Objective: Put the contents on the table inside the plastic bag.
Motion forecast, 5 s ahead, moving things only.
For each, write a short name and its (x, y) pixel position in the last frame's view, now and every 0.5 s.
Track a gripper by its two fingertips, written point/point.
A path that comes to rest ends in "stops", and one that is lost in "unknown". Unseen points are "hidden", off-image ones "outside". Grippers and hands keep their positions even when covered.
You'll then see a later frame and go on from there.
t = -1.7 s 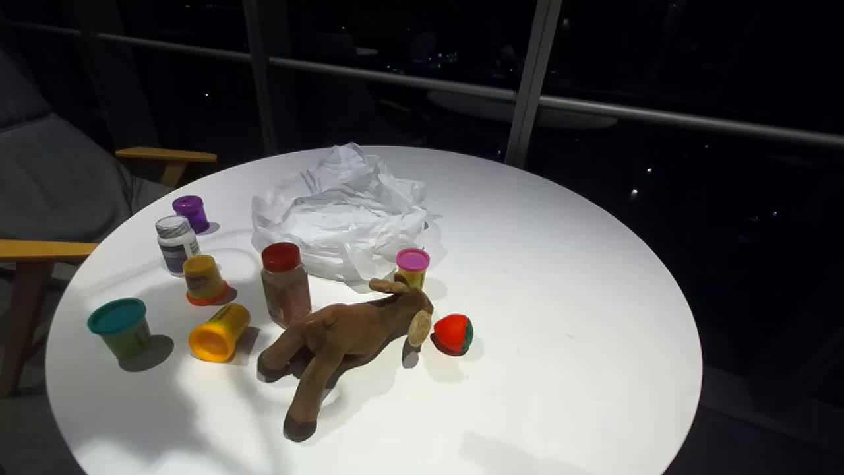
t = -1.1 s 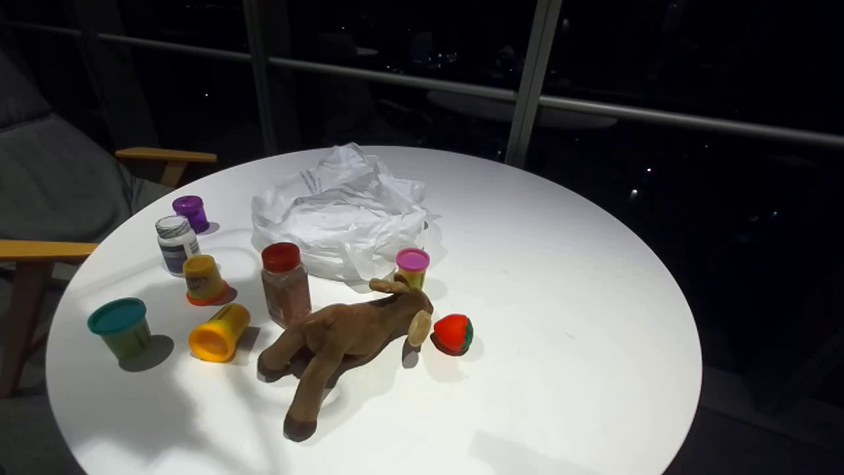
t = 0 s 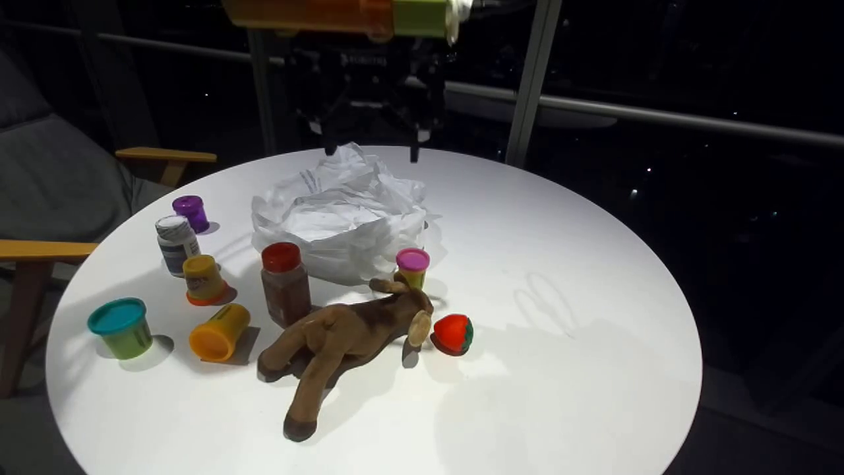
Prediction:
yellow tub with pink lid: (413, 269) (413, 269) (413, 269) (414, 266) (408, 232) (355, 174) (336, 188) (367, 221) (372, 235) stops
gripper: (413, 157)/(336, 152) (429, 243)/(364, 234) (437, 276)/(379, 269) (436, 280)/(396, 277) (432, 249)/(408, 248) (359, 167)/(333, 166) (348, 203)/(325, 203) (390, 229)/(369, 230) (393, 231)/(356, 233) (325, 165)/(271, 162) (205, 174)/(142, 167)

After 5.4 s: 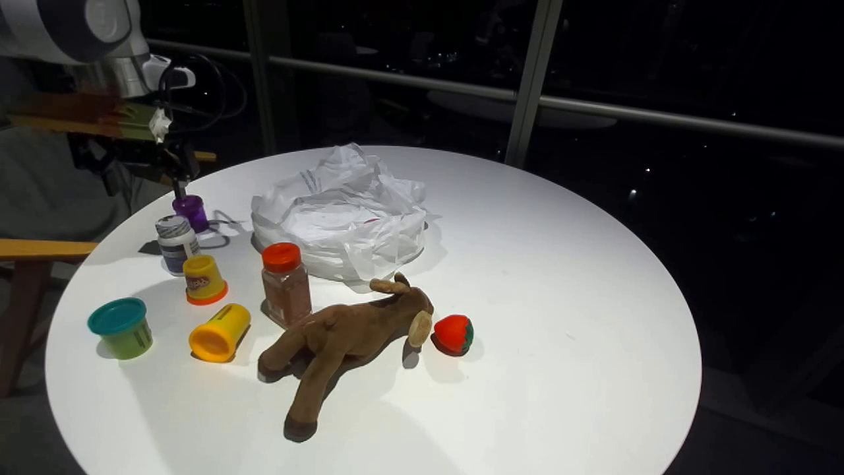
small purple tub: (191, 214) (191, 214) (192, 212) (200, 192) (248, 144) (301, 161) (348, 197) (354, 214) stops
gripper: (179, 196)/(117, 192) (203, 200)/(147, 203) (212, 208)/(171, 213) (213, 193)/(188, 195) (257, 129)/(232, 133) (334, 169)/(310, 171) (362, 199)/(340, 198) (366, 218)/(345, 218) (385, 168)/(340, 173) (319, 116)/(263, 110) (239, 166)/(179, 152)

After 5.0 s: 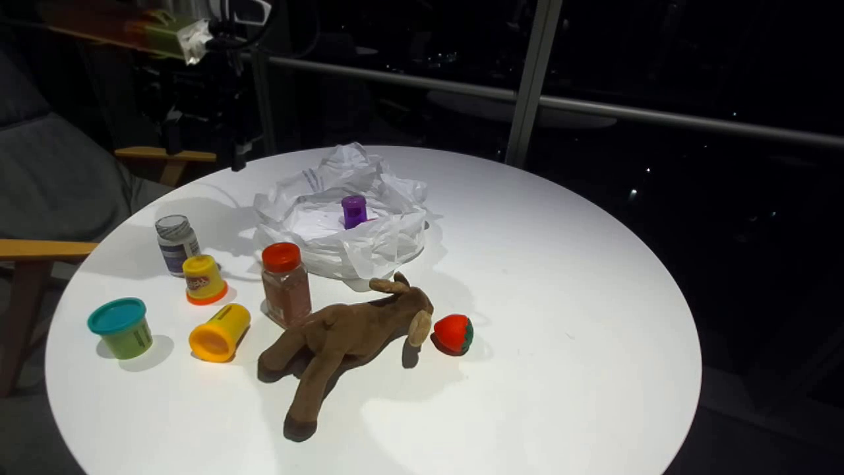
white bottle with dark label: (178, 245) (178, 245) (178, 245) (178, 245) (185, 244) (221, 205) (268, 150) (307, 181) (336, 211) (358, 213) (361, 214)
gripper: (239, 166)/(179, 152) (198, 208)/(136, 198) (178, 210)/(112, 205) (196, 225)/(133, 221) (190, 228)/(164, 227) (220, 182)/(197, 181) (273, 134)/(250, 132) (315, 168)/(293, 165) (343, 197)/(323, 193) (369, 197)/(350, 194) (365, 201)/(347, 199)

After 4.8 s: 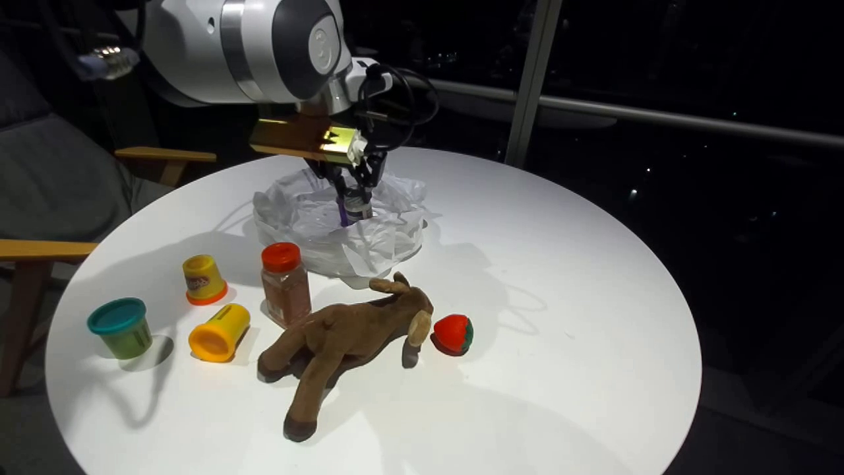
yellow tub with red-orange lid: (204, 280) (204, 280) (204, 280) (204, 280) (204, 280) (204, 280) (204, 280) (204, 280) (204, 280) (214, 275) (234, 236)
gripper: (365, 199)/(346, 196) (372, 199)/(352, 198) (381, 186)/(336, 184) (337, 148)/(288, 141) (267, 131)/(212, 122) (223, 193)/(165, 177) (211, 224)/(147, 208) (210, 251)/(146, 238) (230, 269)/(168, 261) (235, 272)/(202, 267) (244, 227)/(222, 225)

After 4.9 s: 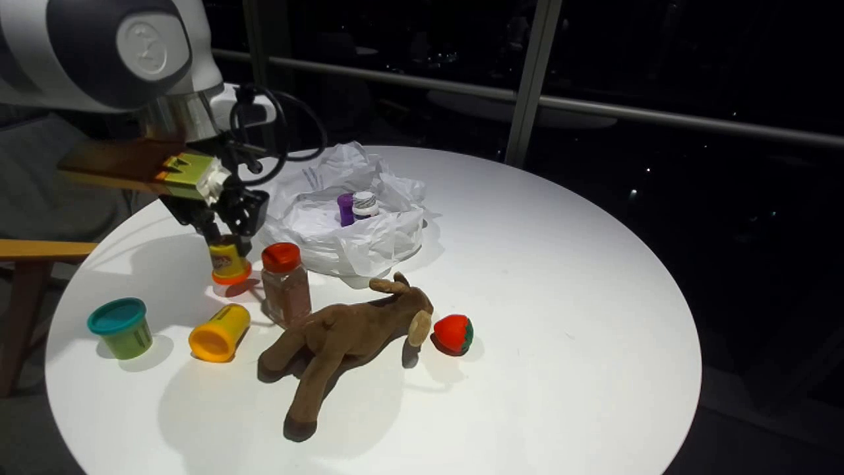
yellow tub with red-orange lid: (228, 260) (249, 171) (287, 181) (309, 213) (331, 230) (333, 232) (335, 235) (335, 235) hidden (335, 235) (335, 235)
spice jar with red lid: (286, 286) (286, 286) (286, 286) (286, 286) (286, 286) (286, 286) (286, 286) (286, 286) (286, 286) (290, 286) (298, 274)
gripper: (242, 252)/(219, 249) (260, 159)/(239, 158) (300, 172)/(280, 170) (319, 206)/(301, 205) (343, 220)/(325, 218) (353, 202)/(315, 198) (366, 155)/(310, 146) (337, 208)/(281, 183) (318, 267)/(265, 239) (304, 288)/(260, 265) (306, 276)/(281, 265)

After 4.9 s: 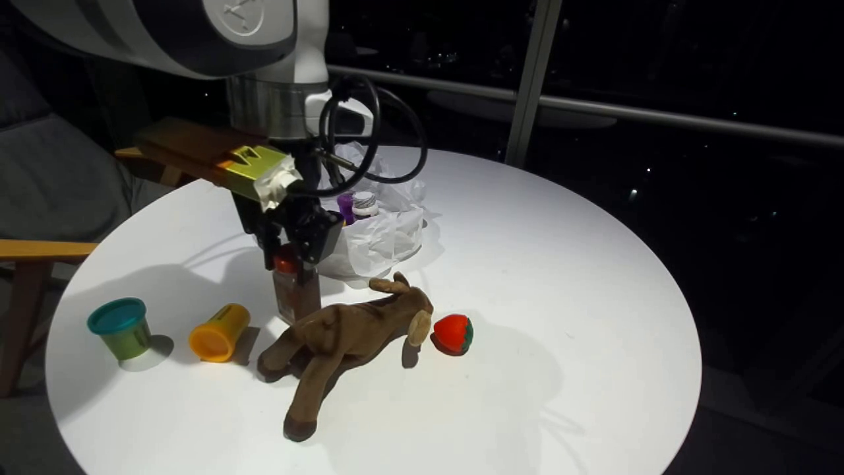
spice jar with red lid: (297, 285) (301, 242) (305, 200) (307, 174) (307, 182) (307, 197) stops
gripper: (303, 280)/(278, 269) (324, 216)/(298, 209) (315, 128)/(289, 125) (319, 172)/(297, 169) (318, 176)/(296, 172) (314, 193)/(292, 189) (328, 154)/(282, 148) (317, 122)/(260, 115) (248, 169)/(180, 156) (165, 258)/(87, 245) (135, 296)/(51, 291)

